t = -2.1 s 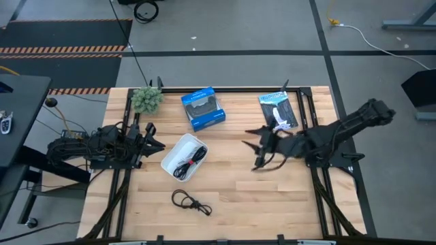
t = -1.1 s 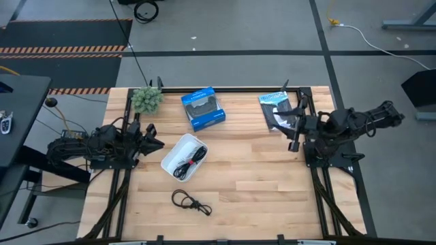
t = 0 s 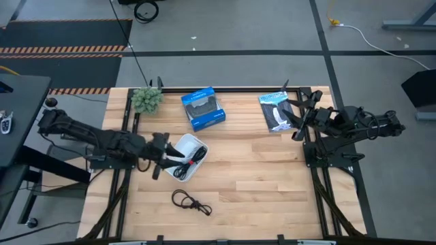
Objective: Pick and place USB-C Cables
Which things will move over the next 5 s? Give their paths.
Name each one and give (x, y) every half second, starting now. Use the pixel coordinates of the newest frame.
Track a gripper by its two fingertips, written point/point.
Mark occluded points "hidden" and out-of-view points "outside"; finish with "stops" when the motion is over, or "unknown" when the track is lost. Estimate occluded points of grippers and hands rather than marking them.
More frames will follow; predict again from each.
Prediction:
thin black coiled cable: (191, 203) (191, 203) (191, 203) (191, 203) hidden hidden hidden hidden hidden (178, 164) (178, 164)
robot's left gripper: (184, 157)/(183, 164) (194, 170)/(193, 179) (199, 184)/(197, 197) (197, 194)/(194, 206) (198, 198)/(194, 210) (197, 201)/(195, 210) (200, 200)/(199, 206) (210, 169)/(211, 175) (195, 155)/(197, 161) (185, 154)/(189, 158) (182, 152)/(186, 156)
robot's right gripper: (282, 110)/(286, 100) (283, 109)/(287, 100) (283, 109)/(287, 100) (282, 109)/(286, 100) (277, 111)/(281, 101) (276, 113)/(280, 104) (276, 117)/(279, 107) stops

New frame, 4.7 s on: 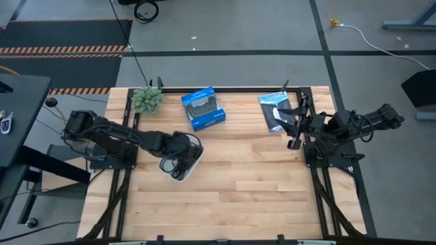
robot's left gripper: (182, 153)/(186, 157) (181, 153)/(187, 158) (185, 149)/(191, 156) (185, 155)/(186, 156) (185, 153)/(186, 155) (182, 154)/(184, 158) (180, 146)/(183, 152) (169, 137)/(172, 140) (165, 132)/(165, 132) stops
robot's right gripper: (275, 119)/(277, 110) (275, 119)/(278, 110) (275, 119)/(278, 110) (274, 119)/(277, 110) (274, 119)/(277, 110) (274, 119)/(277, 110) (273, 121)/(276, 111) (278, 127)/(280, 118) (286, 132)/(285, 123) (280, 135)/(280, 128) (276, 132)/(276, 127)

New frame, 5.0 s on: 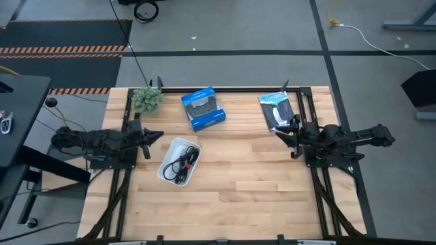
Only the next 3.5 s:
robot's left gripper: (163, 133)/(163, 133) (168, 141)/(168, 141) (170, 145)/(170, 145) stops

